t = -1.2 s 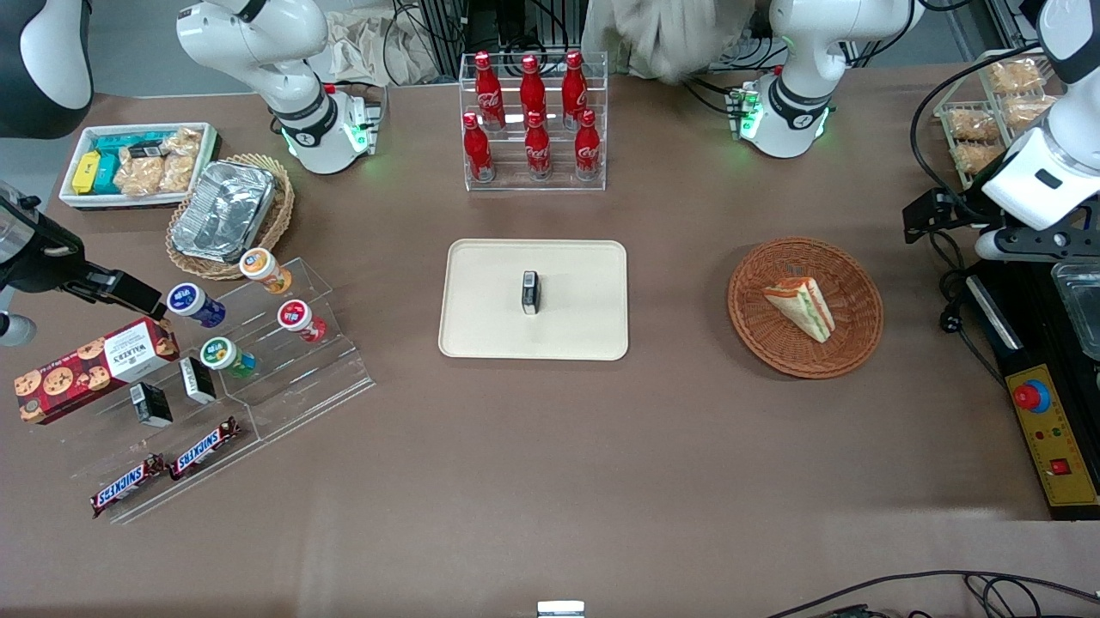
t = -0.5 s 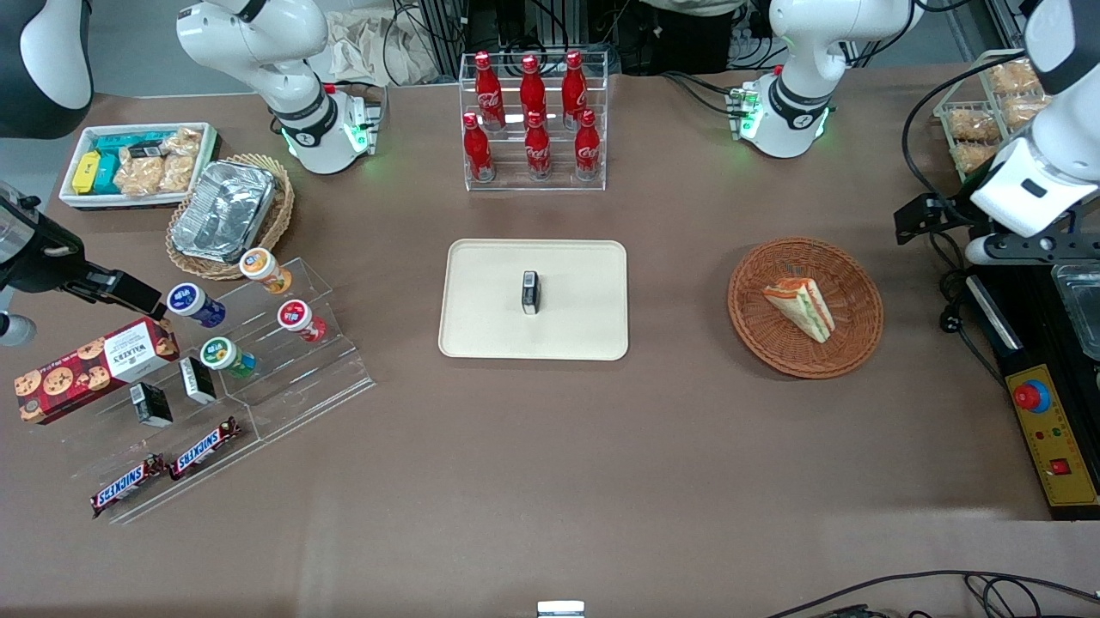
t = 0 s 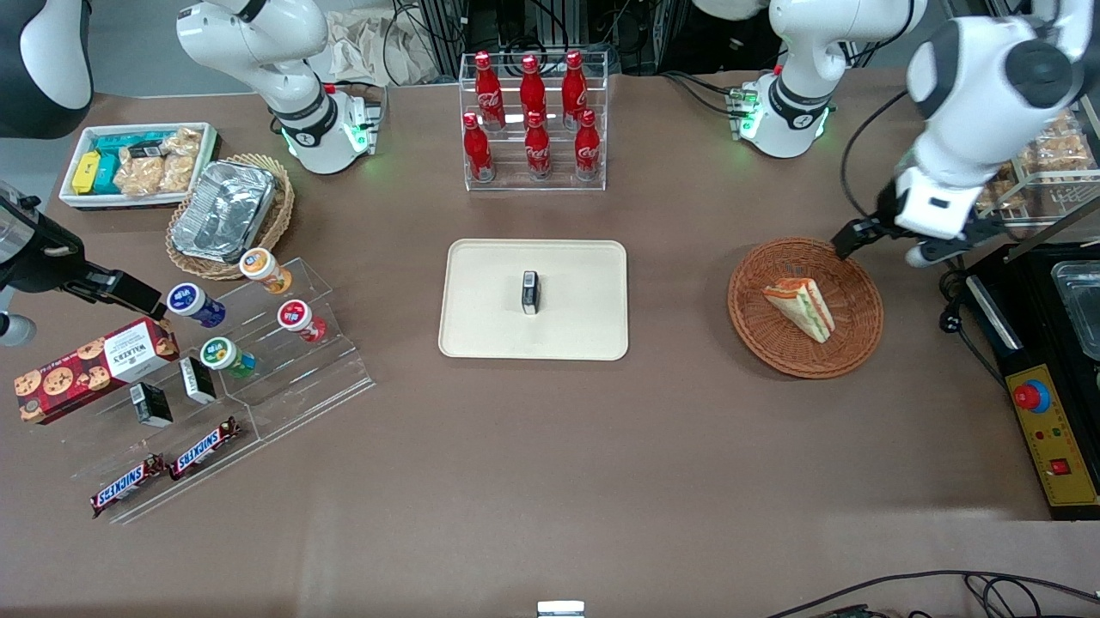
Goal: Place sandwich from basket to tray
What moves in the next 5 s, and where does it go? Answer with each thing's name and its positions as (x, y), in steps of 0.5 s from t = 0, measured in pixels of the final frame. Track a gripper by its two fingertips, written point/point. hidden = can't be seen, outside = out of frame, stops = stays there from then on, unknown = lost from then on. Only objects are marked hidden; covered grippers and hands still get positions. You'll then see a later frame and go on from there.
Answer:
wrapped triangular sandwich: (803, 307) (803, 307) (803, 307) (803, 307) (806, 306) (837, 286) (884, 249) (915, 220) (870, 221) (763, 244) (663, 273)
gripper: (842, 257)/(889, 239) (801, 291)/(836, 265) (789, 308)/(823, 283) (789, 312)/(819, 289) (800, 307)/(807, 302) (833, 285)/(838, 282) (908, 234)/(915, 232) (919, 202)/(926, 202) (876, 202)/(883, 202) (760, 216)/(766, 216) (645, 252)/(651, 251)

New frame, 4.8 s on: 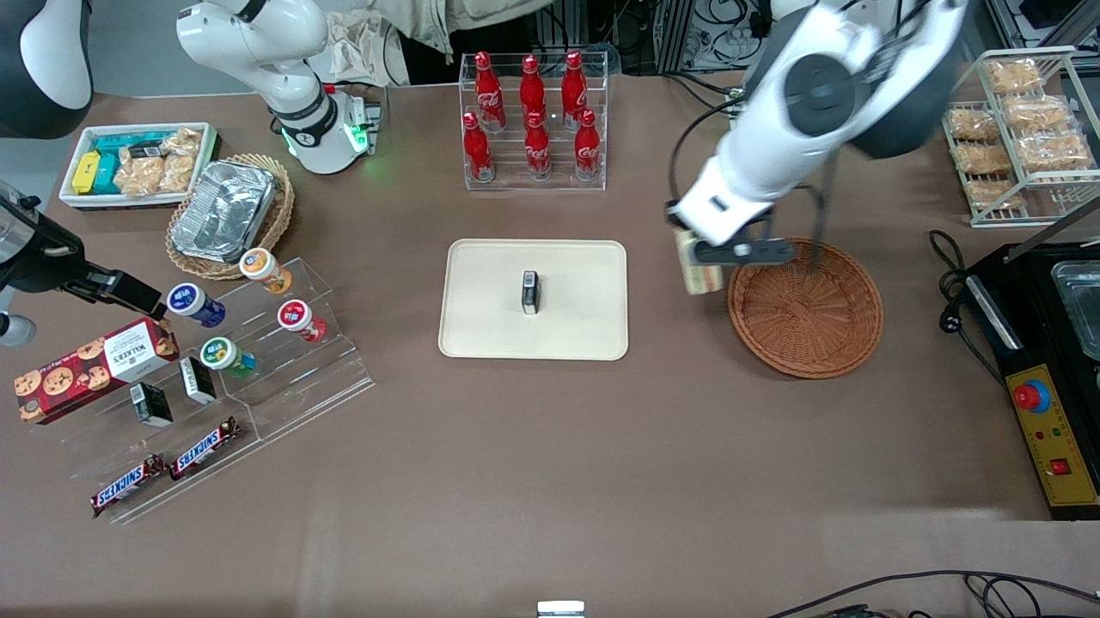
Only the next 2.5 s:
wrapped triangular sandwich: (698, 261) (622, 287) (596, 304) stops
gripper: (690, 234)/(696, 234) (610, 263)/(616, 263) (584, 286)/(589, 286) (585, 294)/(596, 293) (616, 299)/(660, 289) (746, 302)/(802, 288)

